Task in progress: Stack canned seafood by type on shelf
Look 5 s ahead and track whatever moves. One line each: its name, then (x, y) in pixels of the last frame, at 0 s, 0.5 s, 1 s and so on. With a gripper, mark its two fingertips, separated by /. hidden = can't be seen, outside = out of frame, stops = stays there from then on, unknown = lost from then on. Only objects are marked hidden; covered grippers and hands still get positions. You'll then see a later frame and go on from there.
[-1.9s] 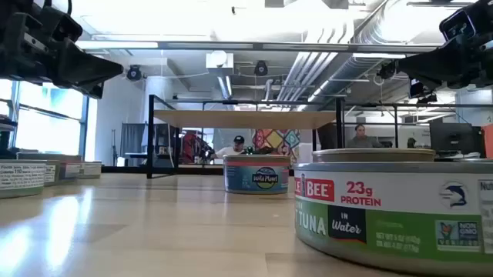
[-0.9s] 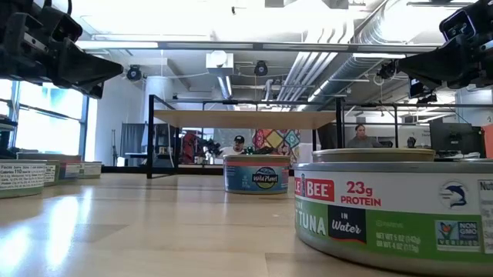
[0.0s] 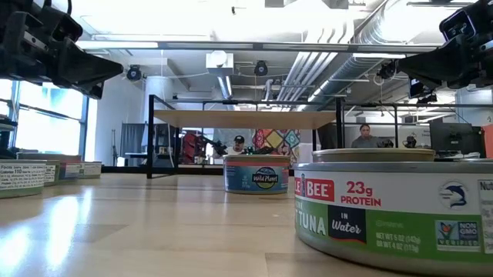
robot's left gripper: (122, 71)/(122, 71) (123, 31)/(123, 31) (172, 67)/(172, 67) (214, 91)/(214, 91) (227, 127)/(227, 127) (191, 148)/(191, 148) (177, 135)/(177, 135) stops
robot's right gripper: (397, 66)/(397, 66) (397, 66)/(397, 66) (397, 66)/(397, 66) (397, 66)/(397, 66) (397, 66)/(397, 66) (400, 20)/(400, 20) (331, 69)/(331, 69) (294, 128)/(295, 133) (257, 152)/(264, 155) (258, 164)/(264, 169) (264, 170)/(267, 173)

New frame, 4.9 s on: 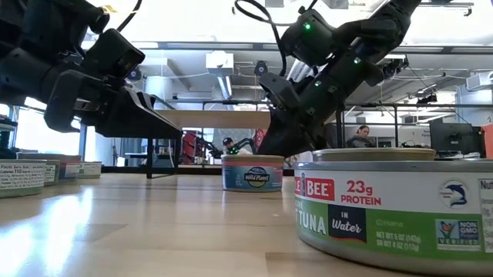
blue Wild Planet salmon can: (253, 174) (250, 174) (251, 172) (257, 159) (263, 158) (263, 158) (263, 158) (266, 153) (261, 145) (222, 125) (183, 104)
robot's left gripper: (180, 136)/(178, 136) (176, 129)/(174, 130) (189, 117)/(185, 120) (208, 114)/(198, 132) (228, 130)/(229, 143) (232, 144)/(236, 150) (235, 145)/(241, 148) (251, 161)/(256, 165) (240, 145)/(238, 145) (162, 116)/(137, 102) (170, 110)/(152, 86)
robot's right gripper: (262, 169)/(266, 172) (274, 179)/(274, 179) (275, 182)/(276, 182) (285, 192)/(285, 192) (284, 188)/(284, 188) (308, 182)/(308, 182) (302, 178)/(309, 180) (299, 176)/(308, 179) (304, 167)/(308, 165) (264, 87)/(256, 71) (243, 89)/(216, 48)

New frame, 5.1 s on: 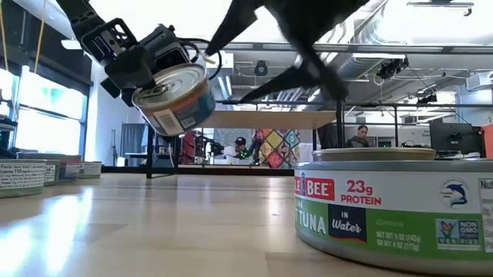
blue Wild Planet salmon can: (175, 100) (174, 92) (176, 88) (194, 79) (208, 80) (211, 80) (206, 85) (198, 75) (199, 31) (203, 28) (208, 52)
robot's left gripper: (171, 113)/(154, 90) (171, 106)/(154, 82) (178, 112)/(151, 75) (194, 96)/(172, 79) (193, 49)/(186, 72) (208, 56)/(208, 78) (210, 72)/(208, 84) (196, 58)/(193, 71) (200, 5)/(193, 9) outside/(194, 3) (203, 30)/(193, 45)
robot's right gripper: (237, 102)/(207, 57) (203, 114)/(174, 70) (194, 98)/(180, 71) (217, 94)/(212, 71) (218, 83)/(222, 73) (214, 85)/(218, 76) (213, 91)/(215, 81) (243, 107)/(245, 90) (222, 45)/(232, 40) (212, 12)/(219, 11) (216, 47)/(222, 41)

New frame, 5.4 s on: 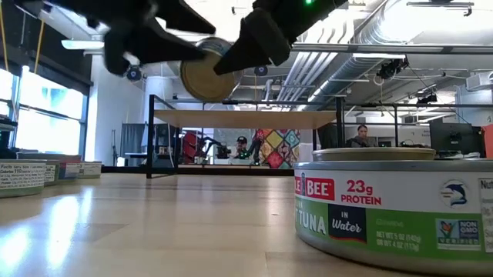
blue Wild Planet salmon can: (212, 70) (218, 82) (213, 82) (207, 87) (200, 92) (196, 96) (196, 97) (195, 100) (193, 104) stops
robot's left gripper: (216, 34)/(207, 57) (229, 60)/(226, 78) (224, 62)/(220, 78) (203, 44)/(203, 59) (206, 79)/(203, 91) (205, 86)/(199, 104) (206, 93)/(200, 109) (202, 92)/(197, 107) (198, 91)/(194, 102) (190, 97)/(189, 101) (187, 100)/(186, 103)
robot's right gripper: (217, 68)/(223, 62) (224, 79)/(228, 72) (222, 78)/(229, 69) (246, 67)/(258, 55) (254, 69)/(267, 56) (254, 69)/(267, 56) (254, 69)/(267, 57) (253, 72)/(266, 60) (249, 76)/(262, 65) stops

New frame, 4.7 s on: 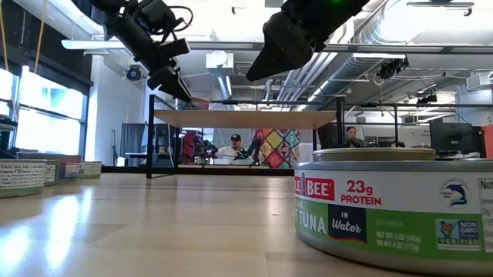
green and white Bumble Bee tuna can: (408, 218) (408, 218) (408, 218) (402, 217) (368, 212) (353, 210) (334, 206) (254, 189) (216, 181) stops
robot's left gripper: (189, 98)/(188, 101) (186, 100)/(185, 103) (188, 64)/(187, 65) (184, 31)/(179, 29) (142, 43)/(135, 40) (133, 35)/(125, 31) (139, 51)/(132, 51) (154, 59)/(146, 61) (162, 81)/(153, 82) (191, 106)/(185, 106) (195, 102)/(187, 102)
robot's right gripper: (249, 76)/(262, 65) (249, 76)/(262, 65) (254, 81)/(262, 74) (391, 0)/(328, 73) (352, 151)/(339, 157) (255, 154)/(255, 154) (322, 164)/(322, 164) (229, 171)/(229, 171) (215, 149)/(215, 149) (247, 139)/(247, 139) (242, 163)/(242, 163)

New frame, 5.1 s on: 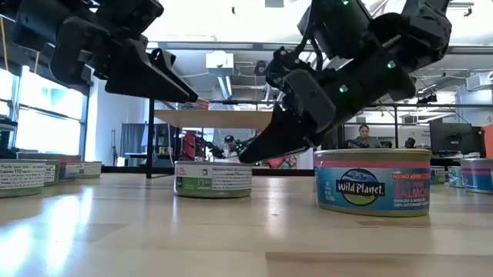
green and white Bumble Bee tuna can: (213, 179) (213, 179) (215, 178) (218, 176) (220, 174) (222, 174) (222, 175) (219, 178) (220, 178) (223, 175) (224, 175)
robot's left gripper: (196, 99)/(188, 100) (187, 92)/(170, 100) (199, 148)/(173, 176) (206, 151)/(183, 182) (207, 149)/(185, 181) (206, 157)/(183, 189) (202, 155)/(180, 188) (195, 158)/(166, 188) (204, 156)/(176, 188) (214, 153)/(190, 186) (213, 153)/(189, 187)
robot's right gripper: (241, 163)/(241, 163) (246, 171)/(246, 171) (250, 177)/(250, 177) (253, 181)/(253, 181) (257, 184)/(257, 184) (258, 185)/(258, 185) (258, 185)/(258, 185) (256, 185)/(256, 185) (258, 186)/(258, 186) (263, 189)/(263, 189) (264, 189)/(264, 189)

